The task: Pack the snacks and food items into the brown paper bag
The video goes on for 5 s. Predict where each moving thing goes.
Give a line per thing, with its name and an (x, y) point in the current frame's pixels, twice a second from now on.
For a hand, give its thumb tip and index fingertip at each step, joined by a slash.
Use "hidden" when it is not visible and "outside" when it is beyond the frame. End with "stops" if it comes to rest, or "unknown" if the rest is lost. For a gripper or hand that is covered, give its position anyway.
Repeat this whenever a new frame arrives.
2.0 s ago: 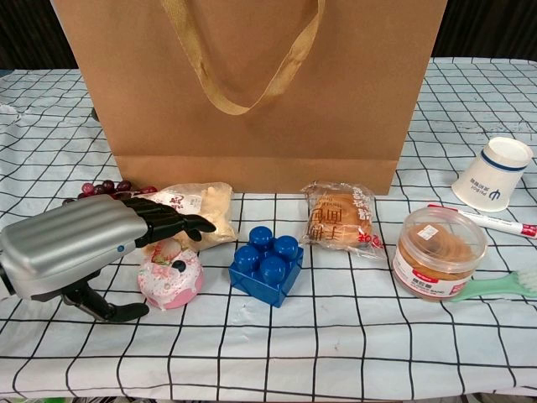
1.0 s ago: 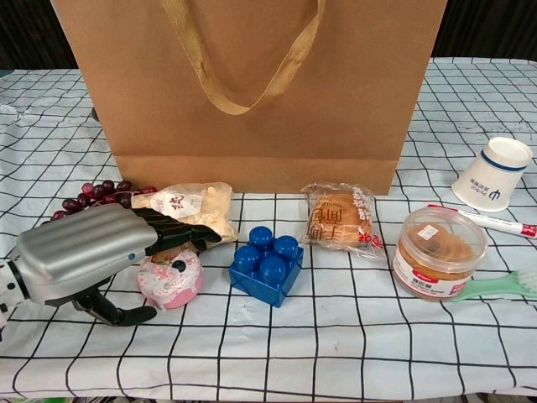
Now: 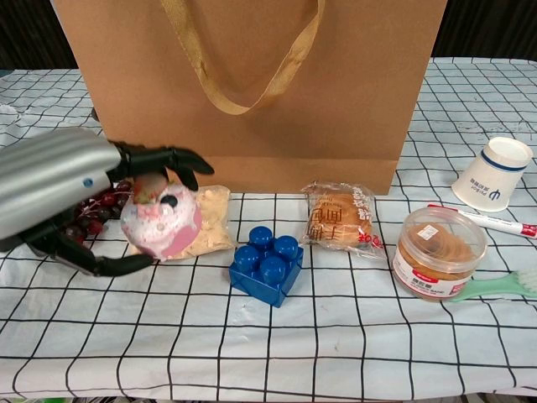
pink toy cake: (161, 218) (175, 10) hidden hidden hidden hidden hidden hidden hidden hidden hidden
left robot hand: (152, 259)/(212, 171) (170, 59)/(231, 0) outside outside outside outside outside (26, 242)/(66, 154) (62, 247)/(103, 168) (80, 243)/(117, 176) (73, 223)/(103, 191)

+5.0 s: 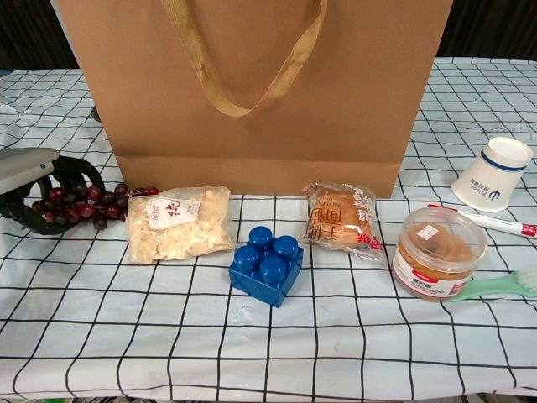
bunch of purple grapes: (89, 205) (86, 192) (77, 187) (57, 168) (49, 97) (54, 32) hidden hidden hidden hidden hidden
left robot hand: (73, 223)/(103, 191) (60, 215)/(92, 178) (51, 207)/(85, 174) (31, 188)/(70, 154) (10, 160)/(55, 128) outside outside outside outside outside outside

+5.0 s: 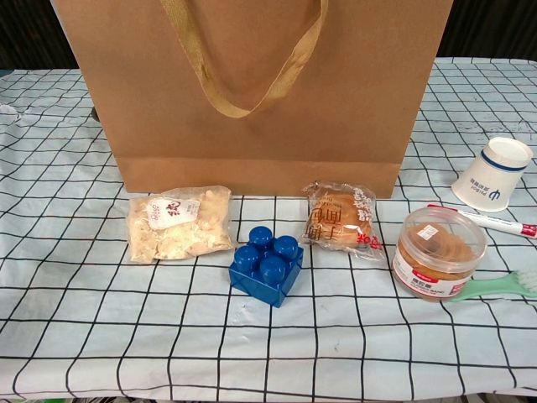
clear packet of pale snacks: (180, 223) (180, 223) (180, 223) (183, 223) (184, 222) (178, 210) (186, 123) hidden hidden hidden hidden
left robot hand: outside (119, 260)/(171, 165) (150, 261)/(199, 171) (168, 267)/(216, 183) (174, 247)/(214, 193) (173, 222)/(206, 182) (177, 146)/(221, 76) outside outside outside outside

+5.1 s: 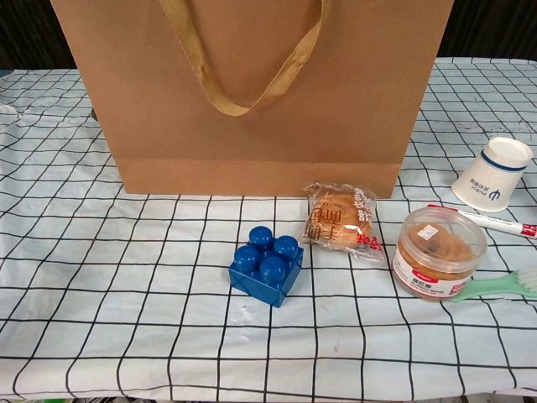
clear jar with brown contents: (438, 254) (438, 254) (438, 254) (436, 253) (429, 249) (492, 138) hidden hidden hidden hidden hidden
right robot hand: outside outside (509, 272)/(434, 177) (459, 280)/(386, 197) (441, 277)/(385, 212) outside outside outside outside outside outside

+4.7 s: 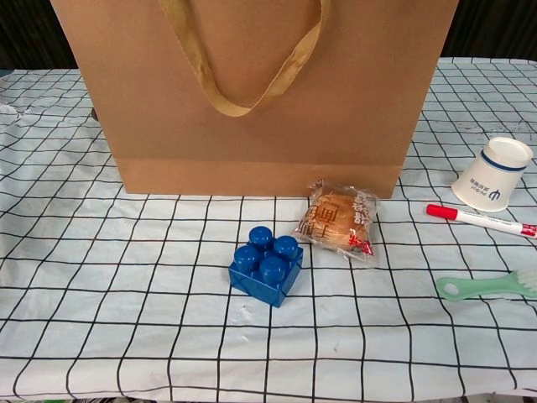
wrapped bread bun: (338, 220) (338, 220) (338, 220) (338, 220) (338, 220) (338, 220) (335, 220) (339, 217) (365, 188) (504, 58) hidden
right robot hand: outside outside outside (432, 253)/(360, 163) (371, 250)/(299, 179) (354, 257)/(284, 197) (344, 251)/(294, 213) (341, 243)/(305, 215) (363, 216)/(326, 181) outside outside

